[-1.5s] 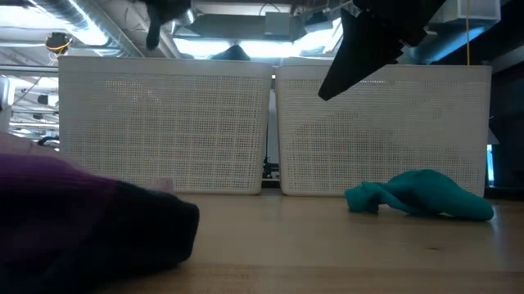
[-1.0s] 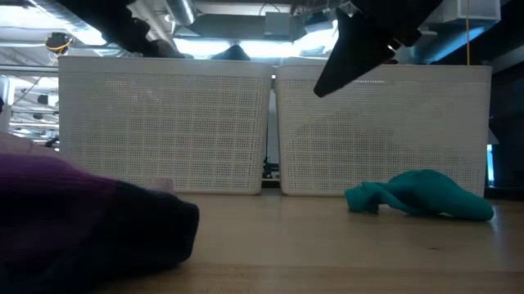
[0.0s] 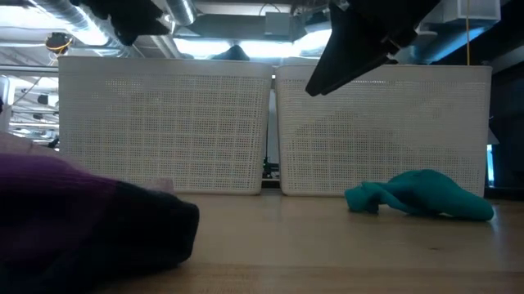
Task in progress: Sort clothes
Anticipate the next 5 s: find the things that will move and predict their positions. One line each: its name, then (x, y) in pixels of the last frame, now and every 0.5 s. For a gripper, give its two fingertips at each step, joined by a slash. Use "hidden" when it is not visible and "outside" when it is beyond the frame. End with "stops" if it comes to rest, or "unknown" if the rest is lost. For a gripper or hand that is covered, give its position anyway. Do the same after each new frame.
teal sock: (421, 196) (418, 198) (416, 200) (347, 173) (277, 146) (262, 136) (262, 138) (233, 113) (208, 91) (187, 73) (166, 54)
robot's left gripper: (168, 33)/(162, 19) (164, 39)/(153, 22) (173, 47)/(162, 32) (193, 73)/(184, 60) (224, 87)/(215, 76) (247, 131)/(239, 128) (243, 143)/(242, 143) (230, 110)/(230, 110) (209, 10)/(209, 10) outside (168, 39)/(172, 39)
robot's right gripper: (310, 92)/(320, 91) (402, 142)/(402, 139) (416, 213)/(418, 205) (339, 166)/(339, 165) (295, 123)/(295, 123) (288, 113)/(288, 114) (282, 110)/(284, 111) (291, 132)/(301, 135) (295, 138)/(301, 137) (289, 131)/(299, 131) (296, 142)/(304, 139)

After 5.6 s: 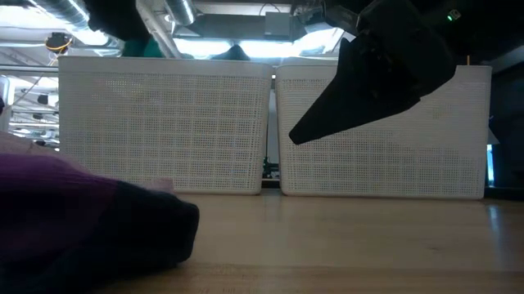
purple and navy sock: (82, 222) (82, 222) (82, 222) (82, 222) (85, 222) (90, 221) (112, 160) (157, 56) (187, 15) (174, 51) hidden
robot's left gripper: (145, 47)/(151, 43) (140, 34)/(139, 19) outside (134, 93)/(88, 70) (99, 184)/(2, 192) (85, 215)/(76, 217) (104, 167)/(103, 167) outside outside (169, 30)/(170, 30) (161, 67)/(163, 67)

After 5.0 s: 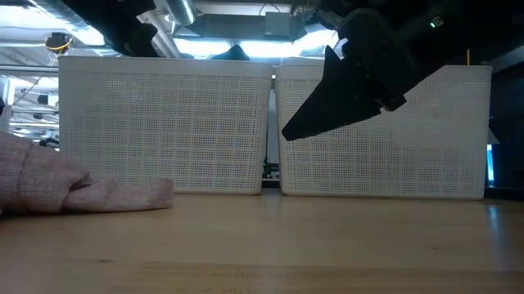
pink garment: (57, 180) (57, 180) (57, 180) (57, 180) (57, 185) (64, 187) (72, 182) (86, 154) (109, 97) (119, 59) (121, 41)
robot's left gripper: (161, 67)/(163, 67) (166, 40)/(173, 39) (161, 0)/outside (90, 23)/outside outside outside outside (64, 115)/(62, 116) outside outside outside

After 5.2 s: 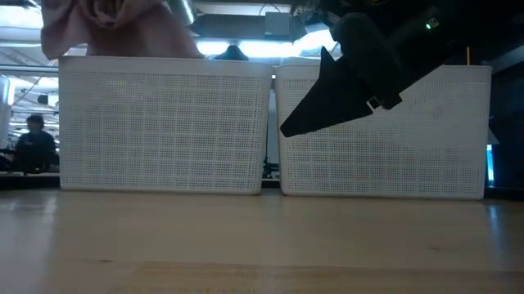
pink garment: (121, 34) (136, 34) (147, 34) hidden hidden hidden hidden hidden hidden hidden hidden
robot's left gripper: outside outside (186, 7)/(187, 7) (179, 94)/(178, 95) (169, 116)/(168, 120) (179, 60)/(180, 67) outside outside (164, 7)/(158, 0) (152, 22)/(147, 18) outside
robot's right gripper: (285, 131)/(300, 129) (279, 133)/(296, 130) (279, 136)/(295, 133) (279, 136)/(296, 135) (279, 136)/(296, 135) (279, 137)/(296, 137) (272, 131)/(287, 136) (271, 120)/(286, 128) (313, 21)/(311, 28) (358, 25)/(356, 27) outside/(407, 0)

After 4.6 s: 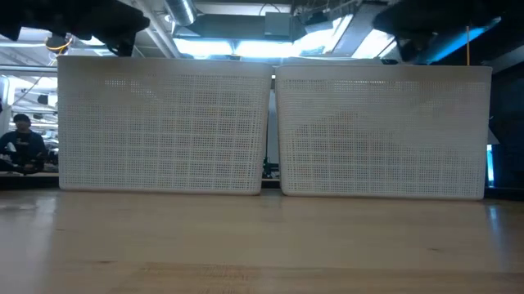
robot's left gripper: (148, 24)/(143, 20) outside (96, 15)/(85, 8) (105, 45)/(96, 39) (117, 51)/(109, 46) (127, 58)/(121, 54) (135, 63)/(131, 59) (137, 71)/(133, 68) (119, 54)/(113, 50) (120, 59)/(115, 56) (120, 59)/(115, 56)
robot's right gripper: (373, 18)/(371, 20) outside outside (436, 8)/(432, 12) (446, 23)/(442, 26) (451, 41)/(448, 44) (447, 57)/(444, 59) stops

